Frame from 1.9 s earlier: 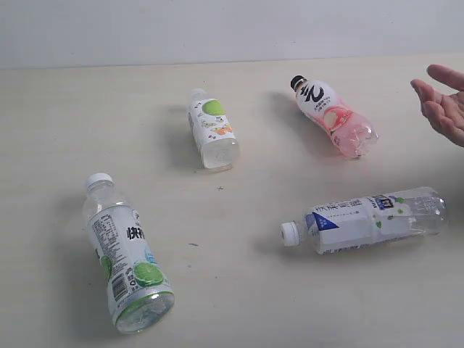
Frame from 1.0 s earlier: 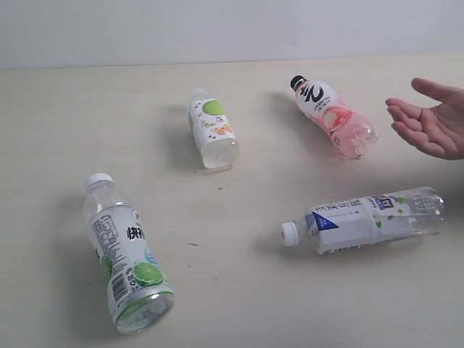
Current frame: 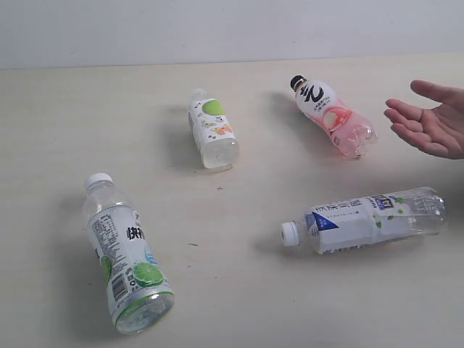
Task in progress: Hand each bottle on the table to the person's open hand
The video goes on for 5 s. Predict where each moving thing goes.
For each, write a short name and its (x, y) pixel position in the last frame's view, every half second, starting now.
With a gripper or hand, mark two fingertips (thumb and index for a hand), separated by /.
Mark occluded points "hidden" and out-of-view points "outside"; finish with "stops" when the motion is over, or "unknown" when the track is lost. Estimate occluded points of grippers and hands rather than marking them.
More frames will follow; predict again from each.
lime-label bottle: (127, 255) (127, 255) (127, 255) (127, 255) (127, 255) (119, 258) (115, 252) (161, 194) (333, 78) (431, 62) (424, 71)
person's hand: (412, 85)/(387, 102) (414, 82)/(389, 97) (411, 82)/(386, 97) (408, 84)/(382, 99) (410, 84)/(384, 99) (411, 83)/(385, 99) (409, 85)/(384, 101) (408, 85)/(383, 100) (405, 92)/(378, 111) stops
robot's left gripper: outside outside (52, 255)/(53, 255) (84, 248)/(152, 237) (73, 248)/(143, 231) (81, 265)/(149, 249) (92, 267)/(139, 257) (132, 211)/(180, 205) (328, 72)/(394, 42) (431, 59)/outside (449, 52)/outside

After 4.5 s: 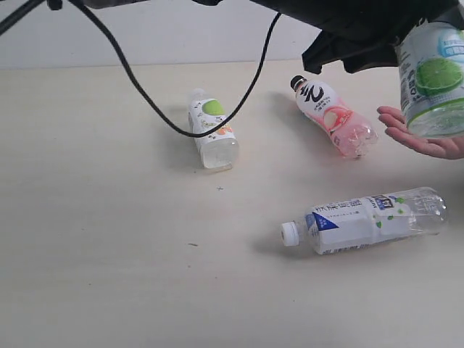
lime-label bottle: (431, 62) (424, 71) (417, 80) (413, 89) (417, 97) (421, 106) (413, 110) (412, 113) (412, 111) (412, 108) (413, 106)
person's hand: (407, 91)/(378, 109) (406, 91)/(377, 109) (405, 90)/(375, 108) (404, 91)/(373, 108) (403, 94)/(370, 114) (402, 98)/(366, 120) (399, 100)/(360, 124) (398, 100)/(354, 124) (396, 99)/(351, 122) (391, 97)/(349, 121) (380, 96)/(348, 119)
robot's left gripper: (431, 59)/outside (449, 52)/outside (414, 58)/outside (430, 113)/outside (447, 125)/outside (434, 125)/outside (416, 130)/(463, 106) (414, 136)/outside (410, 136)/outside (411, 133)/outside (415, 102)/(455, 89)

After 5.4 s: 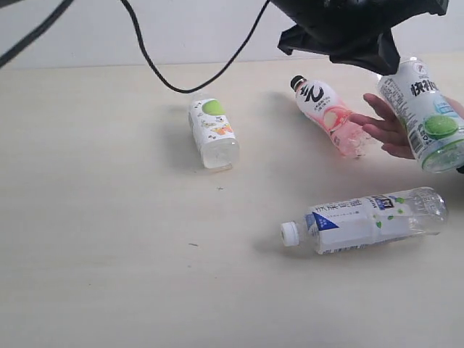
lime-label bottle: (418, 105) (439, 95) hidden hidden hidden hidden hidden hidden hidden hidden hidden
person's hand: (365, 96)/(350, 117) (393, 85)/(375, 108) outside outside outside outside (378, 83)/(346, 102) (372, 86)/(337, 105) (366, 89)/(328, 107) (364, 91)/(324, 110) (363, 95)/(323, 114)
robot's left gripper: (408, 74)/(409, 74) (299, 108)/(300, 108) (99, 143)/(100, 143) (30, 199)/(31, 199) (43, 231)/(44, 231) (46, 238)/(46, 239) (46, 239)/(46, 239) (53, 272)/(54, 273) stops
robot's right gripper: outside outside outside outside outside outside outside outside outside outside (376, 107)/(376, 106)

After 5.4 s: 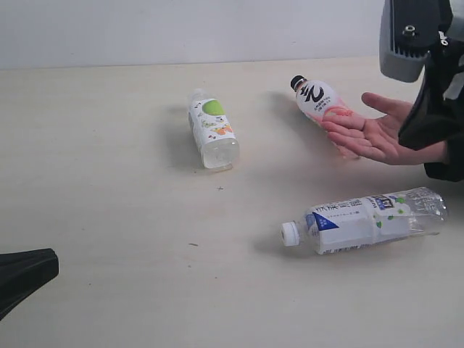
clear bottle with blue and white label: (368, 221) (368, 221) (368, 221) (368, 221) (368, 221) (368, 221) (368, 221) (370, 220) (373, 217) (377, 215) (357, 141)
person's hand: (363, 96)/(323, 117) (363, 100)/(324, 120) (364, 99)/(324, 119) (364, 95)/(324, 116) (363, 96)/(324, 117) (364, 96)/(323, 116) (365, 91)/(324, 111) (366, 91)/(324, 113) (366, 93)/(325, 118) (365, 96)/(325, 123) (365, 100)/(325, 127)
robot's right gripper: (407, 140)/(407, 139) (415, 203)/(402, 164) (410, 211)/(389, 145) (391, 239)/(370, 179) (376, 243)/(357, 187) (368, 252)/(348, 189) (356, 255)/(338, 194) (354, 257)/(337, 197) (353, 255)/(338, 209) (355, 250)/(346, 207) (308, 149)/(339, 118)

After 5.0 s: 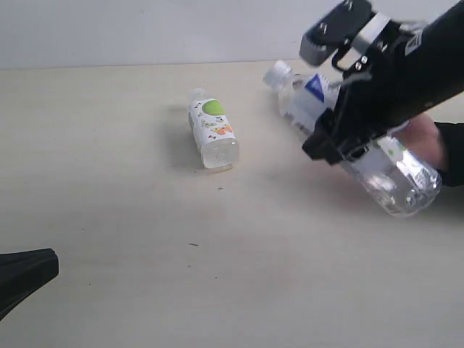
clear bottle with blue and white label: (357, 141) (416, 86) (427, 107) (426, 117) (416, 136) (403, 125) (398, 125) (395, 128) (393, 130) hidden hidden
person's hand: (365, 100)/(325, 127) (364, 103)/(326, 130) (364, 102)/(325, 129) (364, 104)/(326, 128) (365, 104)/(326, 127) (366, 104)/(326, 126) (369, 104)/(327, 124) (374, 105)/(328, 122) (377, 105)/(329, 120) outside outside
robot's right gripper: (308, 149)/(339, 118) (365, 85)/(419, 69) (383, 107)/(434, 91) (387, 120)/(435, 103) (376, 138)/(422, 122) (357, 130)/(400, 117) (356, 129)/(400, 118) (353, 124)/(407, 110) (342, 52)/(403, 44) (348, 52)/(405, 52) (370, 60)/(395, 63)

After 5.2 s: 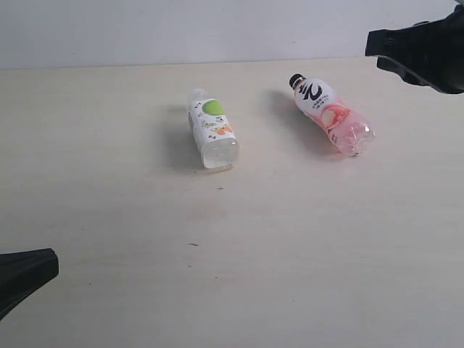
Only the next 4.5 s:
person's hand: outside outside outside (435, 117)/(415, 154) (404, 119)/(378, 150) (378, 119)/(346, 146) (374, 118)/(341, 146) (368, 119)/(333, 146) (360, 119)/(324, 146) (353, 120)/(316, 146)
robot's left gripper: (53, 273)/(54, 273) (53, 273)/(54, 273) (53, 273)/(54, 273) (53, 273)/(54, 273) (53, 273)/(54, 273) (48, 245)/(48, 245) outside outside outside outside
robot's right gripper: (378, 57)/(390, 59) (391, 35)/(403, 37) outside outside outside stops

